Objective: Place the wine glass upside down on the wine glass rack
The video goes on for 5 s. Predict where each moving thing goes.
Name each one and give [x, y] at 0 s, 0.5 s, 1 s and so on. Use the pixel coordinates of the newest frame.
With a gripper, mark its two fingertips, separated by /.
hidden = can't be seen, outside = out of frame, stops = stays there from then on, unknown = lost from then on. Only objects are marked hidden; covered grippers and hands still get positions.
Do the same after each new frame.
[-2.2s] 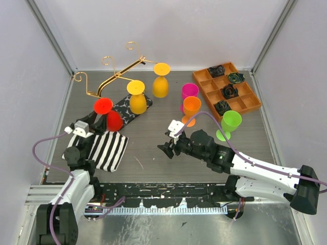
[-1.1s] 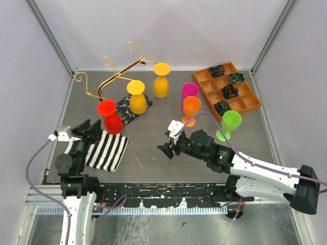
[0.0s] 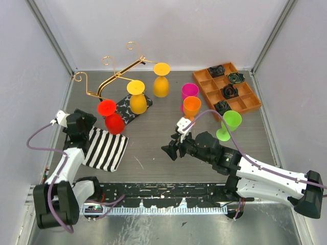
red wine glass: [111, 117] [111, 117] [118, 117] [145, 114] [167, 112] [167, 112] [167, 112] [167, 112] [169, 111] [173, 103] [177, 93]
gold rack with black marbled base: [122, 92] [122, 92] [124, 93] [134, 95] [143, 97] [143, 97] [143, 97] [143, 97] [143, 97] [142, 96] [140, 95]
yellow wine glass: [137, 97] [137, 97] [142, 96] [155, 90] [166, 85] [166, 85] [166, 85] [166, 85] [166, 84] [163, 78] [159, 72]
yellow wine glass: [161, 80] [161, 80] [163, 78] [164, 70] [166, 62] [166, 62] [166, 62] [165, 62] [164, 61] [156, 58] [145, 55]
robot's left gripper: [83, 126]/[90, 114] [92, 110]/[98, 101] [101, 116]/[107, 106] [121, 116]/[128, 109] [135, 122]/[142, 115] [118, 129]/[128, 119] [107, 144]/[119, 134] [105, 148]/[119, 138] [102, 148]/[115, 138] [102, 150]/[115, 140] [101, 151]/[115, 141]
robot's right gripper: [162, 147]/[171, 136] [162, 148]/[172, 138] [163, 148]/[172, 138] [168, 145]/[179, 136] [166, 134]/[185, 128] [165, 112]/[186, 107] [137, 95]/[155, 91] [137, 89]/[150, 87] [138, 90]/[145, 89] [141, 89]/[146, 87] [144, 85]/[148, 82]

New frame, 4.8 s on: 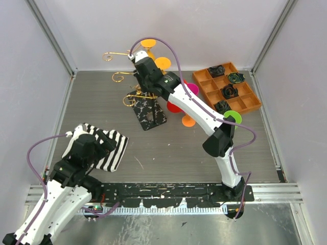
red wine glass: [177, 96] [174, 87] [171, 82] stops
gold rack with black marbled base: [142, 95] [138, 94] [135, 93] stops
yellow wine glass: [161, 74] [154, 70] [148, 68] stops
yellow wine glass: [149, 56] [137, 54] [128, 54] stops
robot's left gripper: [101, 151]/[115, 141] [102, 151]/[115, 142] [103, 151]/[116, 142] [102, 151]/[115, 142] [101, 150]/[115, 140] [97, 150]/[113, 141] [92, 139]/[108, 131] [87, 137]/[104, 134] stops
robot's right gripper: [143, 85]/[148, 83] [142, 82]/[145, 79] [139, 81]/[142, 77] [134, 84]/[140, 77] [137, 75]/[148, 65] [170, 100]/[190, 94] [185, 131]/[204, 129] [181, 128]/[197, 126] [184, 121]/[198, 120] [184, 119]/[196, 118] [182, 117]/[192, 116]

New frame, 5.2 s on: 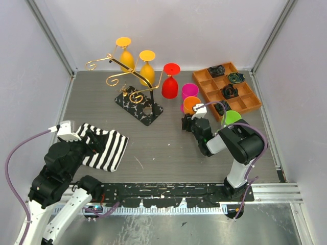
orange wine glass: [191, 110] [188, 109] [185, 109] [184, 109] [183, 108] [182, 107] stops
robot's right gripper: [183, 118]/[191, 117] [183, 117]/[186, 117] [184, 119]/[184, 119] [180, 119]/[189, 117] [176, 117]/[186, 115] [176, 116]/[183, 115] [179, 116]/[181, 116] [180, 118]/[181, 118] [183, 124]/[183, 124] [184, 117]/[188, 116] [184, 112]/[199, 112]

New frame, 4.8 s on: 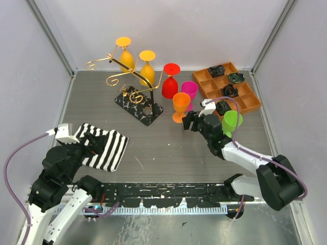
orange wine glass: [181, 106] [181, 106] [181, 106] [181, 106] [180, 106] [182, 108] [184, 114] [184, 117] [180, 119] stops
robot's right gripper: [183, 118]/[196, 117] [183, 98]/[199, 102] [179, 91]/[195, 98] [179, 91]/[195, 98] [177, 92]/[194, 99] [179, 94]/[195, 100] [181, 100]/[197, 106] [177, 107]/[193, 112] [171, 110]/[187, 114] [172, 108]/[189, 112] [178, 117]/[196, 116]

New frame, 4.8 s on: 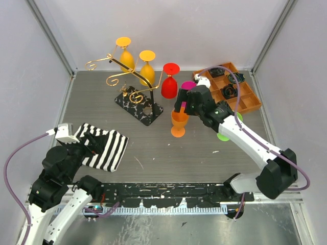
orange wine glass: [179, 120] [179, 120] [179, 120] [179, 120] [179, 120] [179, 120] [178, 120] [176, 120] [179, 122] [185, 120] [190, 118]
robot's left gripper: [87, 137]/[104, 134] [87, 136]/[105, 134] [89, 136]/[106, 134] [89, 136]/[106, 134] [90, 136]/[107, 134] [90, 136]/[107, 134] [90, 136]/[108, 134] [91, 136]/[108, 134] [91, 136]/[108, 134] [95, 135]/[112, 135] [115, 131]/[128, 133]
robot's right gripper: [176, 106]/[194, 108] [178, 127]/[195, 124] [178, 141]/[194, 135] [173, 135]/[188, 128] [170, 131]/[184, 125] [169, 129]/[181, 124] [171, 128]/[178, 125] [173, 127]/[176, 126] [175, 129]/[177, 128] [178, 124]/[179, 123] [180, 125]/[181, 124]

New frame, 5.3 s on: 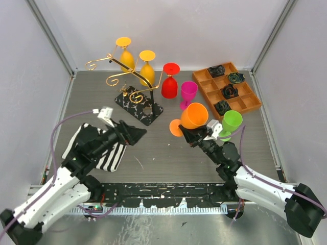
orange wine glass: [191, 118] [192, 117] [193, 119] [193, 120] [174, 123] [148, 126] [136, 137] [146, 145] [157, 152] [167, 151] [174, 151]
robot's left gripper: [135, 127]/[146, 130] [158, 126]/[167, 127] [168, 123]/[172, 124] [171, 122]/[171, 122] [159, 122]/[159, 122] [122, 122]/[122, 122] [110, 128]/[110, 128] [126, 128]/[126, 128] [143, 130]/[143, 130] [159, 130]/[159, 130] [165, 128]/[165, 128]
robot's right gripper: [180, 125]/[181, 123] [178, 124]/[180, 122] [177, 124]/[179, 122] [178, 124]/[179, 122] [173, 134]/[177, 127] [175, 140]/[180, 136] [170, 142]/[185, 137] [173, 141]/[187, 134] [169, 143]/[179, 135] [162, 141]/[167, 135] [161, 144]/[167, 138]

